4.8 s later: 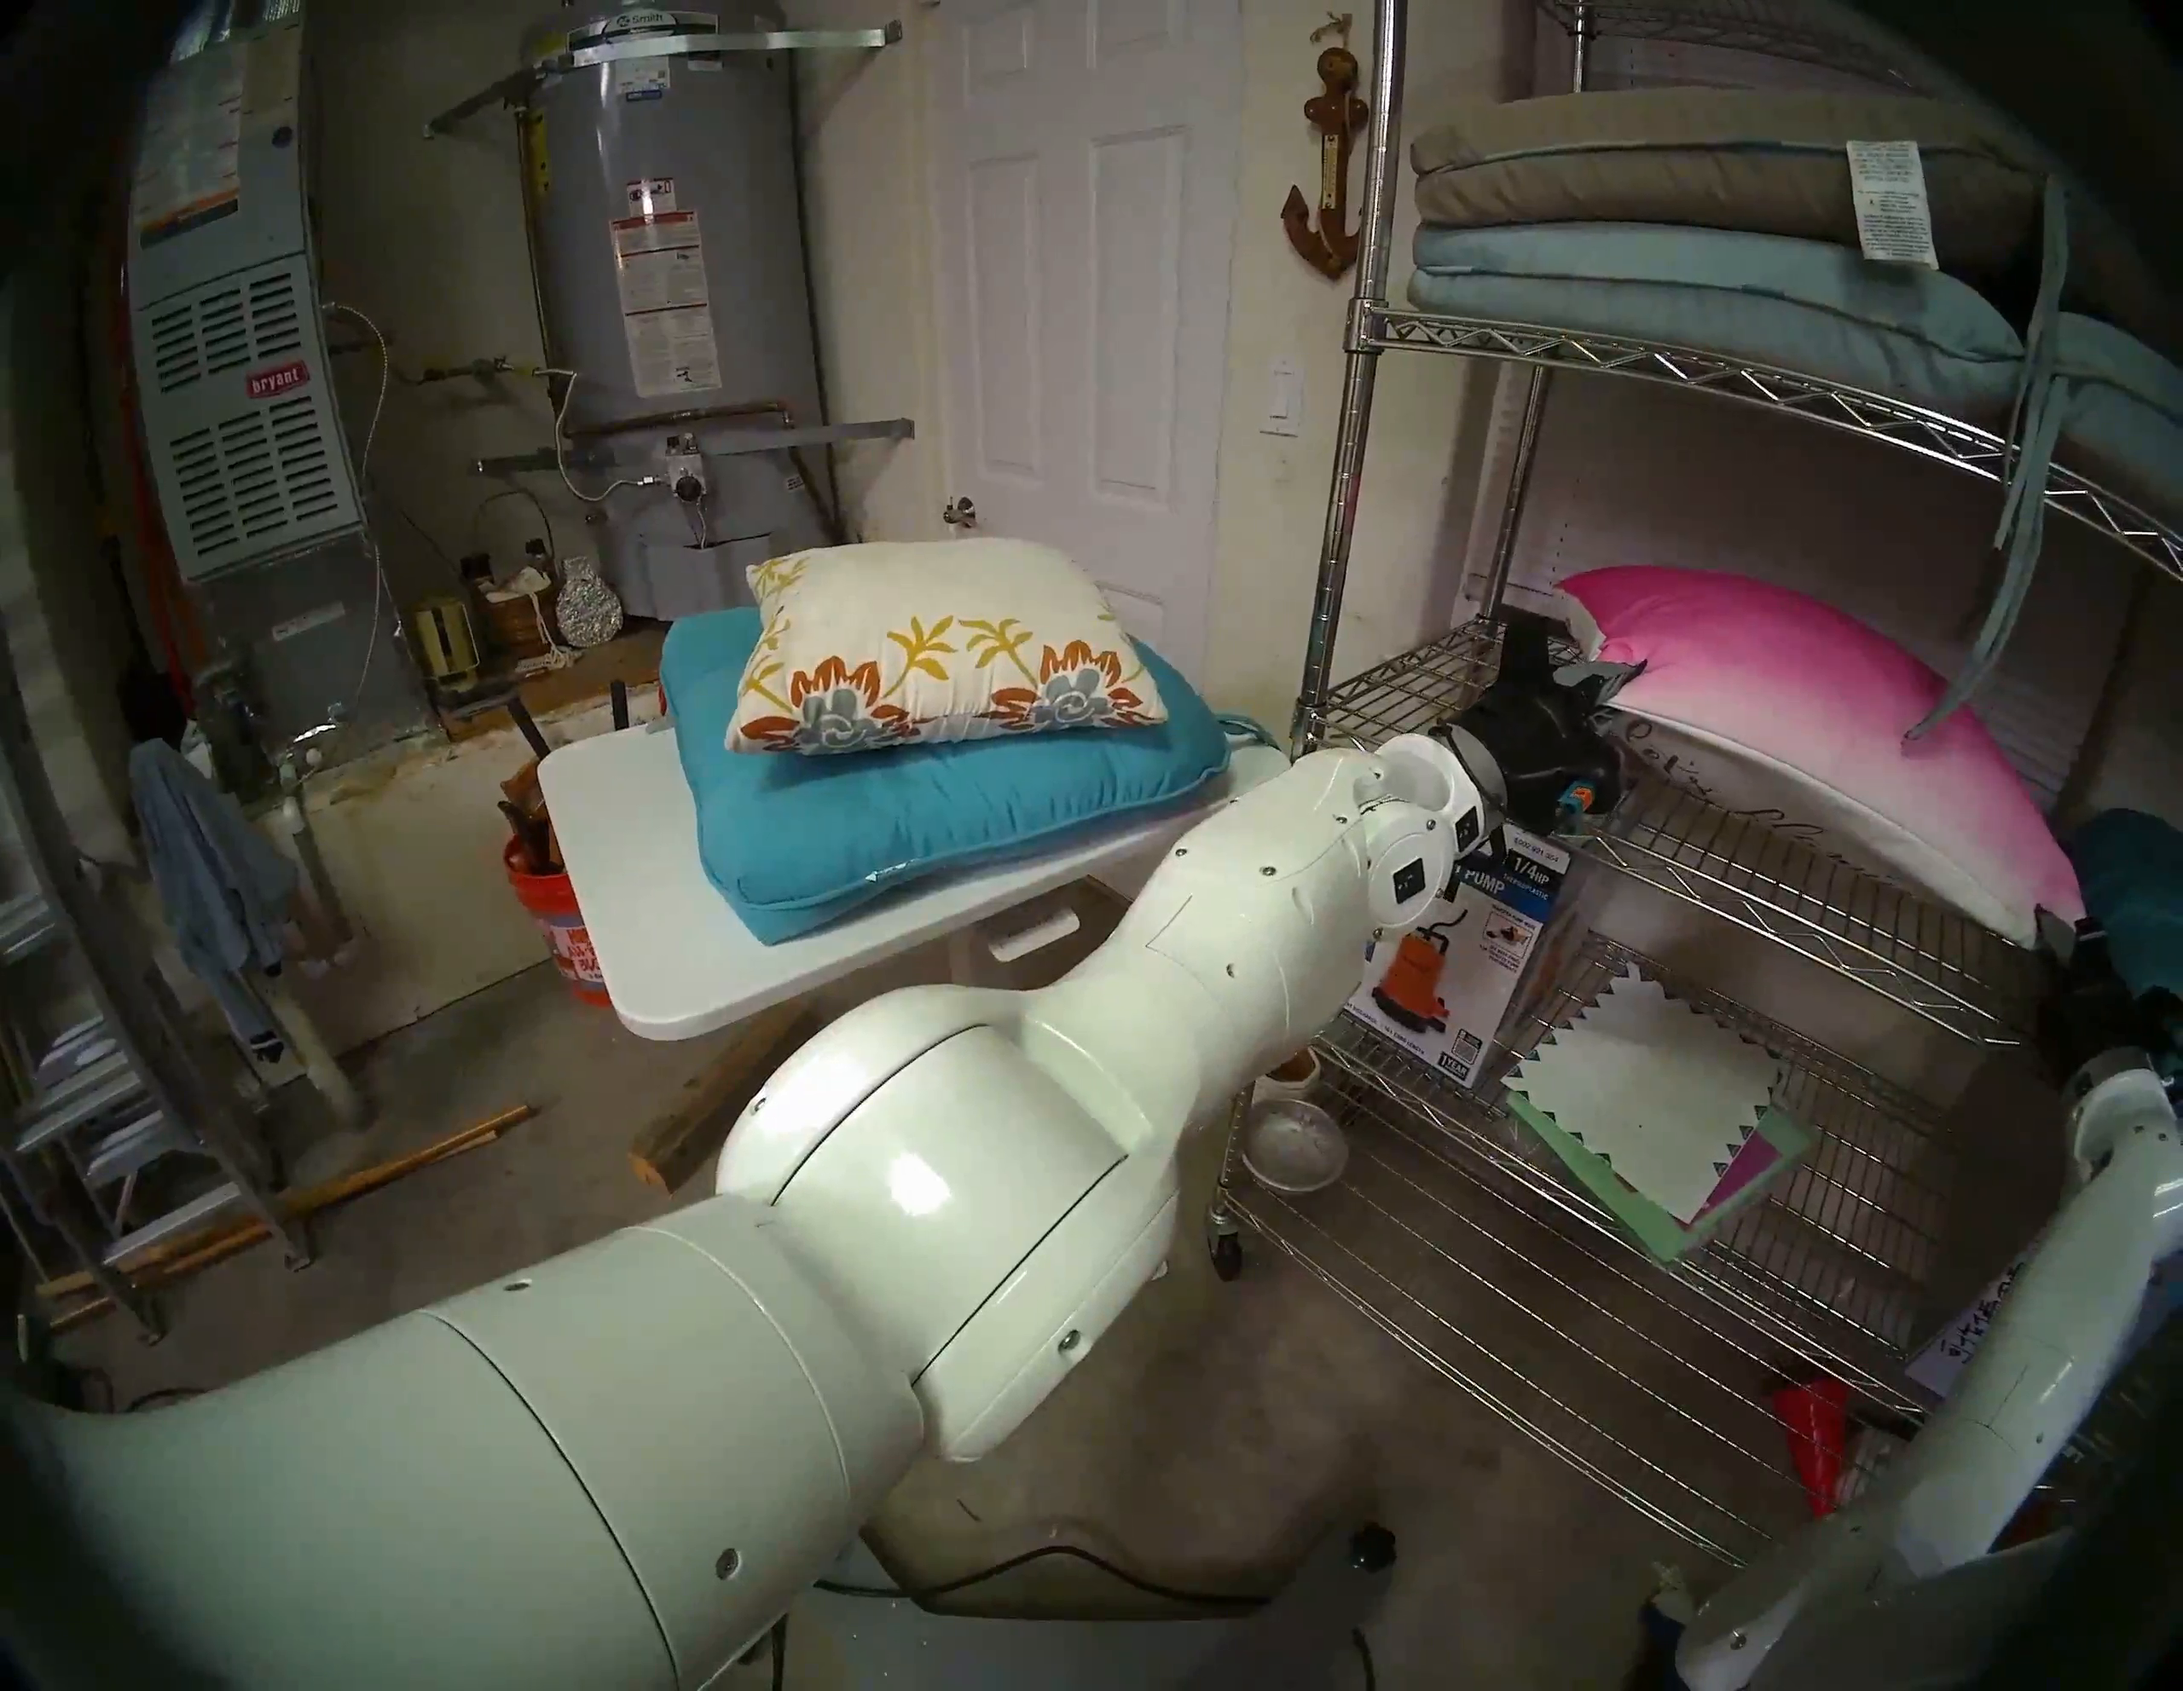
pink ombre cushion: (1815, 733) (1801, 726) (1807, 719) (1859, 706) (1859, 723) (1859, 740) (1871, 746) (1885, 750) (1899, 755) (1910, 760) (1915, 763)
left gripper: (1532, 614)/(1648, 665) (1511, 597)/(1637, 634) (1503, 561)/(1654, 585) (1500, 536)/(1670, 548) (1516, 574)/(1680, 597) (1532, 613)/(1690, 645) (1599, 617)/(1746, 664) (1679, 613)/(1815, 676) (1751, 613)/(1875, 690) (1791, 628)/(1905, 712) (1810, 636)/(1918, 723)
right gripper: (2033, 931)/(2043, 907) (2019, 927)/(2026, 904) (2043, 904)/(2049, 878) (2122, 838)/(2129, 808) (2123, 852)/(2132, 823) (2125, 867)/(2135, 839) (2140, 874)/(2149, 846) (2158, 879)/(2166, 851) (2173, 883)/(2180, 856) outside outside

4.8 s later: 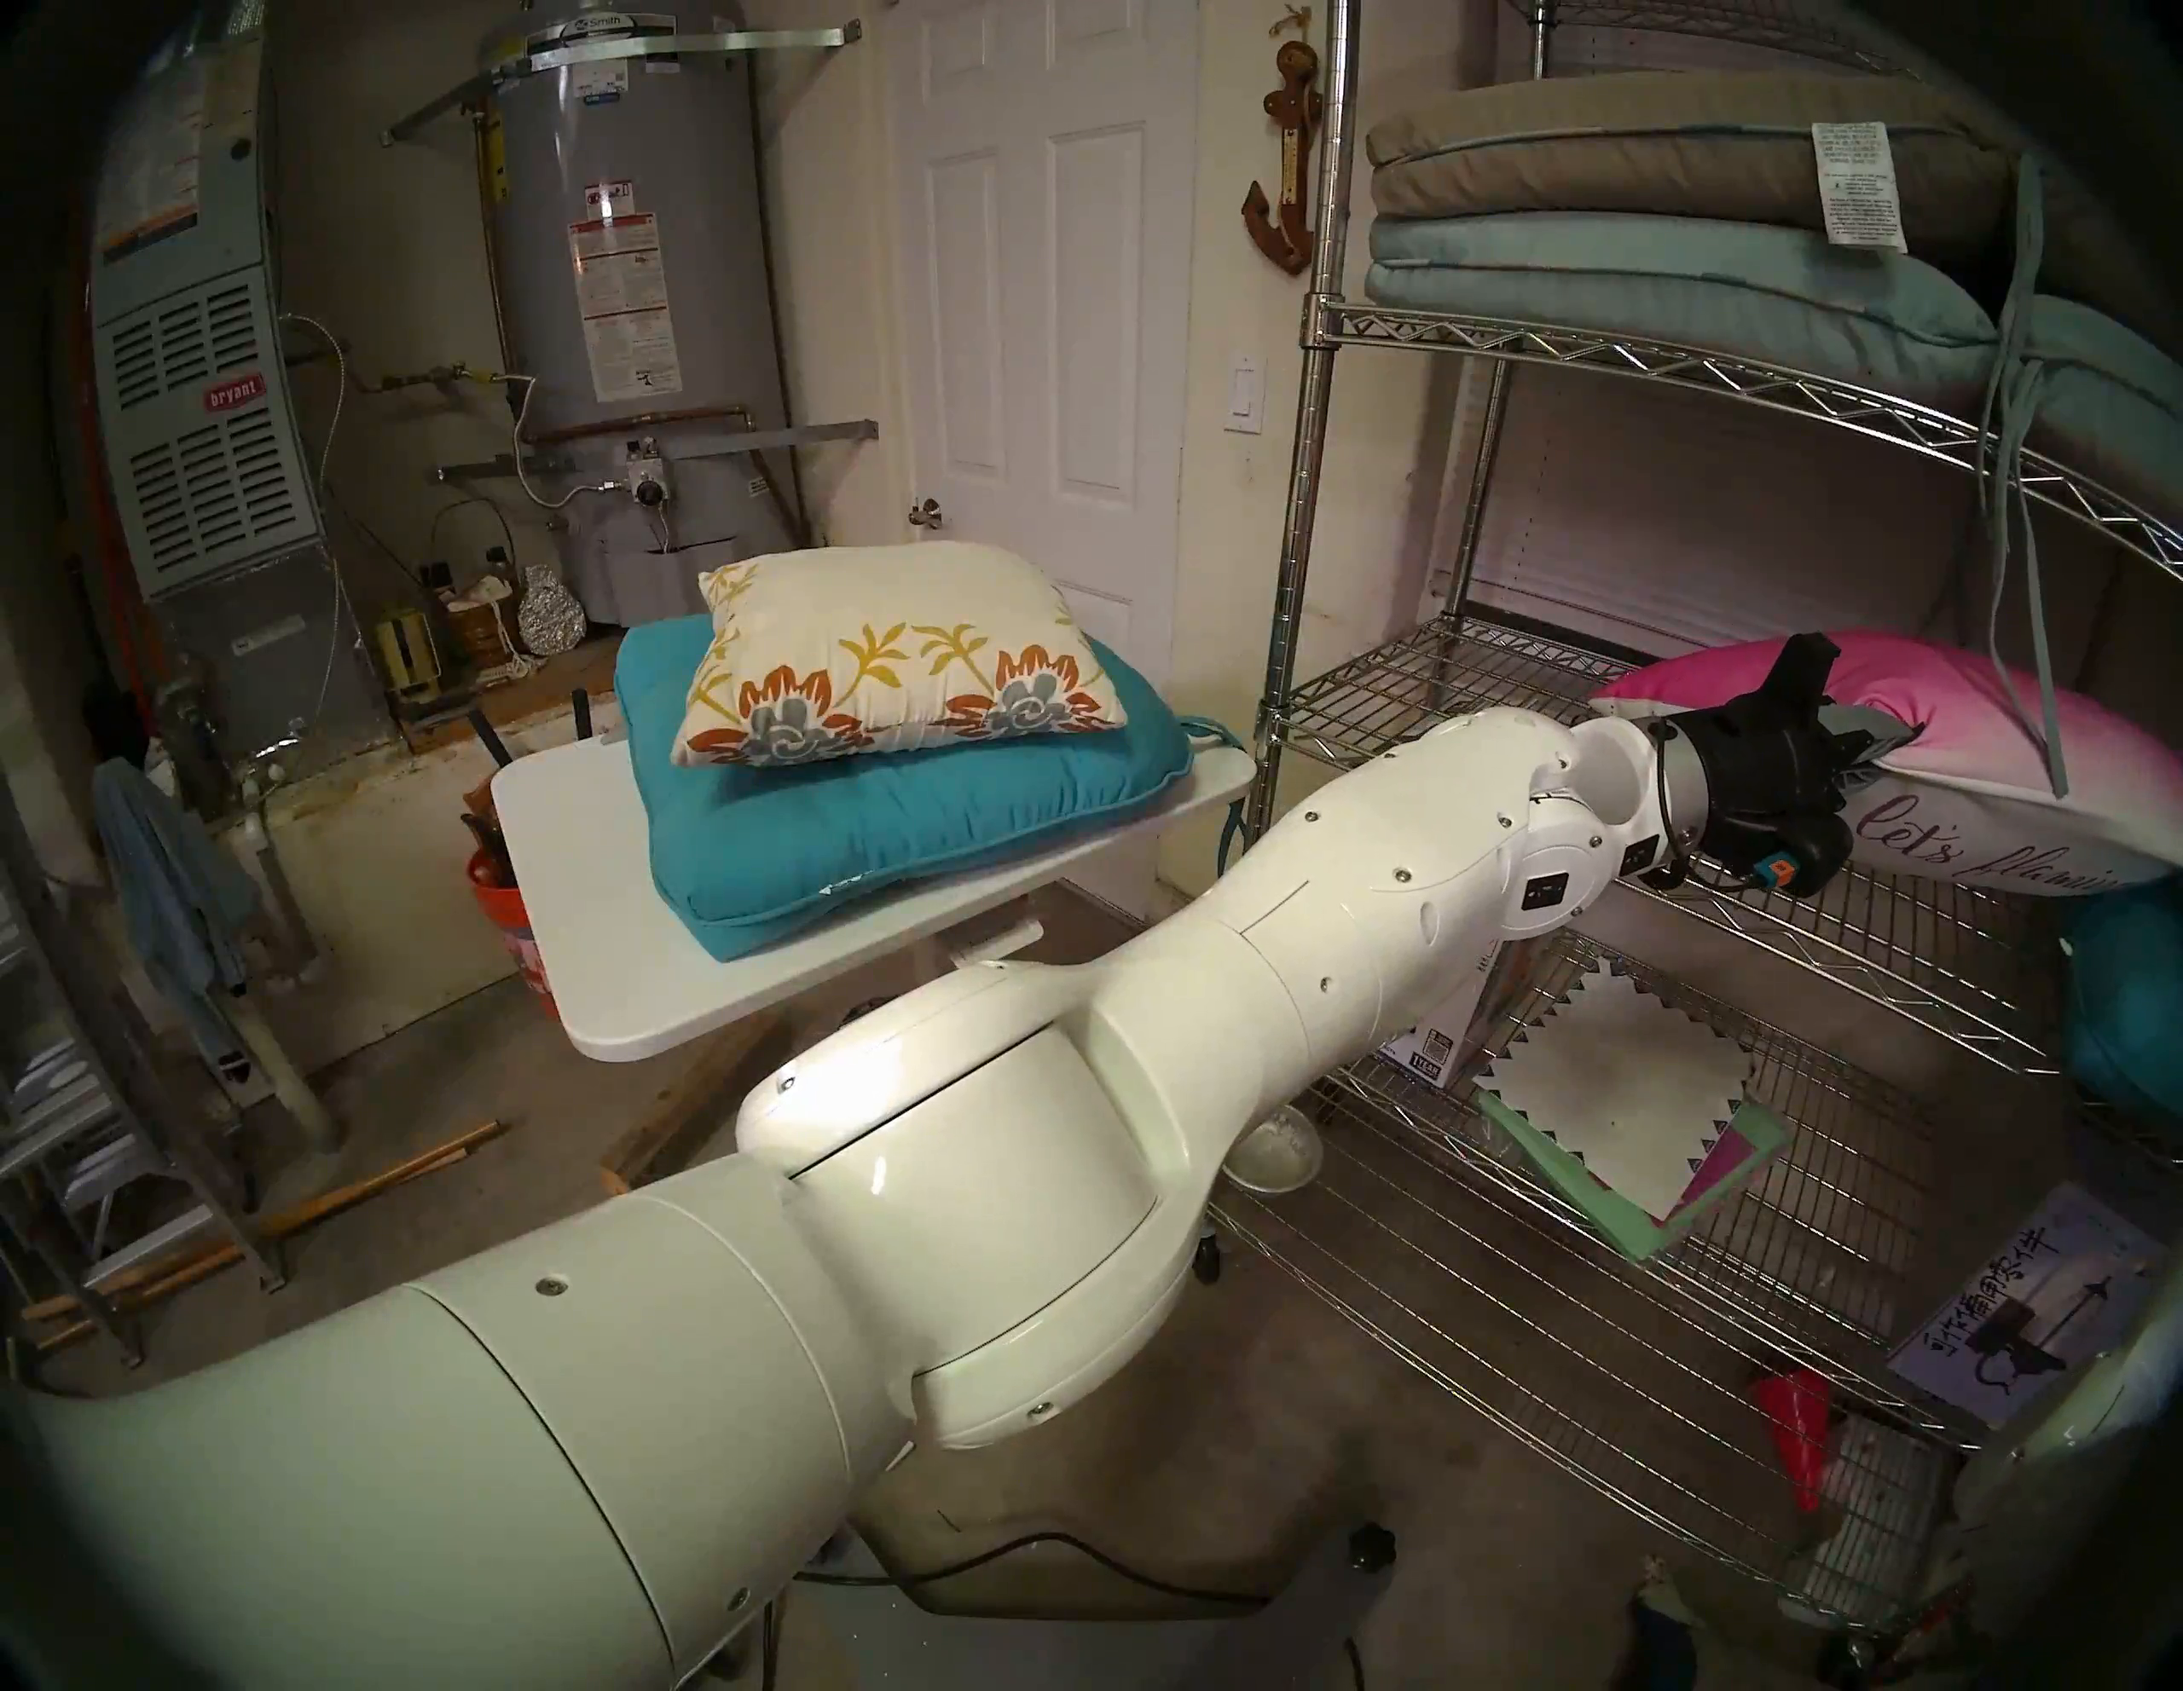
pink ombre cushion: (1917, 764) (1913, 761) (1910, 759) (1905, 756) (1895, 749) (1888, 746) (1882, 744) (1875, 741) (1866, 738) (1855, 733) (1843, 728)
left gripper: (1815, 638)/(1924, 726) (1804, 634)/(1910, 718) (1793, 630)/(1897, 709) (1791, 629)/(1879, 705) (1813, 635)/(1847, 714) (1793, 624)/(1823, 705) (1789, 621)/(1815, 701) stops
right gripper: outside outside outside outside outside (2168, 877)/(2179, 845) (2162, 862)/(2174, 828) (2155, 850)/(2169, 815) (2148, 841)/(2162, 807) (2139, 832)/(2152, 795) (2129, 820)/(2140, 780)

